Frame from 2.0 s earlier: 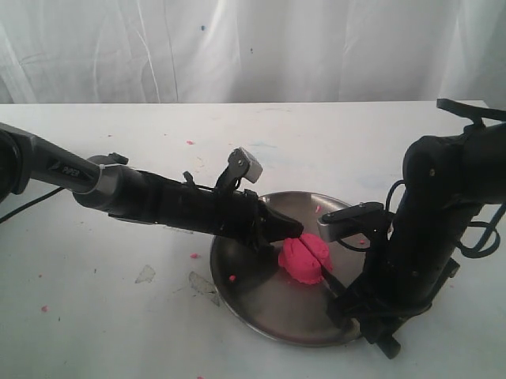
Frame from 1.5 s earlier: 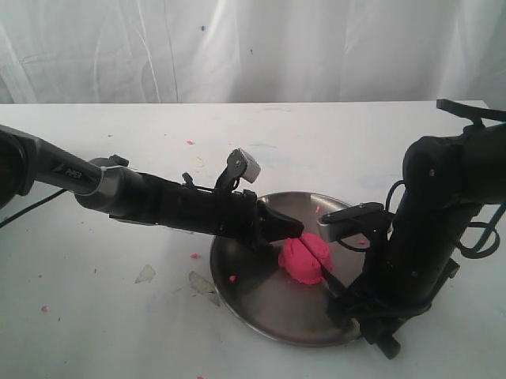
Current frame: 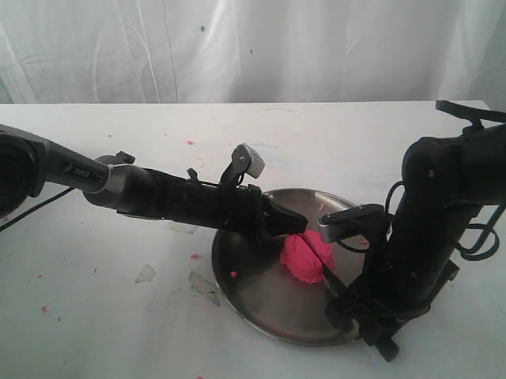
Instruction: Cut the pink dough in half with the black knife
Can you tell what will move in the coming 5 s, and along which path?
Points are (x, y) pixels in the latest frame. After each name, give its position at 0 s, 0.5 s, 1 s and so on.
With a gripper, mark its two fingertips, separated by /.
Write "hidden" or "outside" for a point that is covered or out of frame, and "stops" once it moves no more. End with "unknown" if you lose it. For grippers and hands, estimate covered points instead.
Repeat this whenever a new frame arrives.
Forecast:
black knife: (346, 295) (346, 282) (346, 283) (341, 262) (333, 259) (330, 262) (332, 268) (334, 274) (334, 275) (335, 275) (340, 274)
robot's left gripper: (311, 228)/(312, 229) (317, 176)/(319, 178) (296, 149)/(297, 151) (200, 174)/(201, 176) (195, 170)/(197, 172) (199, 166)/(201, 168) (202, 163)/(203, 165) (202, 163)/(203, 165) (204, 162)/(205, 163) stops
robot's right gripper: (364, 346)/(377, 340) (365, 351)/(379, 346) (368, 352)/(382, 346) (366, 317)/(379, 311) (362, 327)/(375, 321) (357, 324)/(370, 318) (358, 328)/(372, 323) stops

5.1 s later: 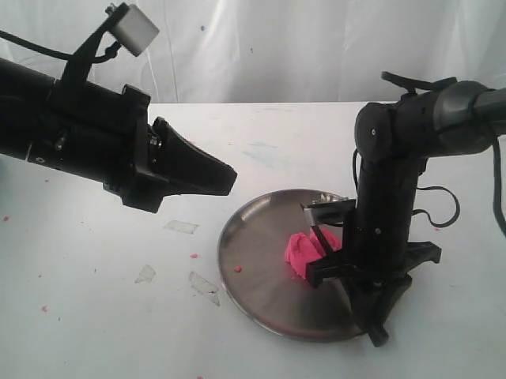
black knife: (341, 274) (352, 271) (352, 271) (349, 271) (343, 272) (331, 274) (319, 276) (302, 278) (302, 269) (330, 245) (359, 222)
pink dough half: (303, 257) (303, 257) (303, 257) (303, 257) (302, 257) (296, 258) (291, 260) (281, 263) (274, 265) stops
pink dough half: (330, 247) (340, 246) stops
robot's right gripper: (359, 328)/(373, 325) (367, 324)/(381, 321) (369, 324)/(383, 321) (365, 325)/(379, 321) (358, 325)/(371, 322) (342, 330)/(356, 327) (329, 330)/(343, 328) (316, 336)/(330, 334) (300, 334)/(314, 333) (309, 320)/(323, 318) (392, 280)/(405, 273)

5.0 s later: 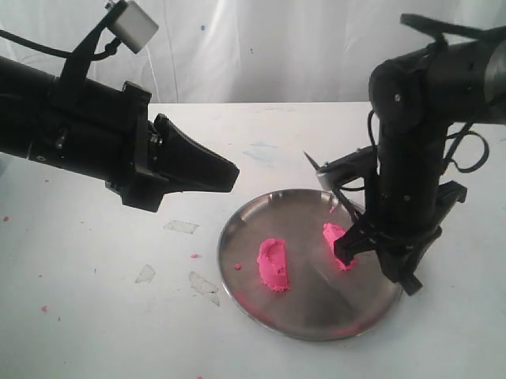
black knife: (359, 222) (363, 234) (367, 246) (376, 253) stops
robot's left gripper: (208, 158)/(209, 160) (208, 158)/(209, 160) (208, 158)/(209, 160) (208, 158)/(209, 160) (203, 161)/(204, 163) (203, 161)/(204, 162) (203, 164)/(205, 166) (203, 163)/(204, 165) (202, 156)/(203, 158) (201, 156)/(203, 158) outside
robot's right gripper: (392, 280)/(405, 273) (383, 305)/(396, 300) (380, 308)/(399, 301) (399, 258)/(420, 249) (485, 220)/(485, 220) outside outside outside outside outside outside

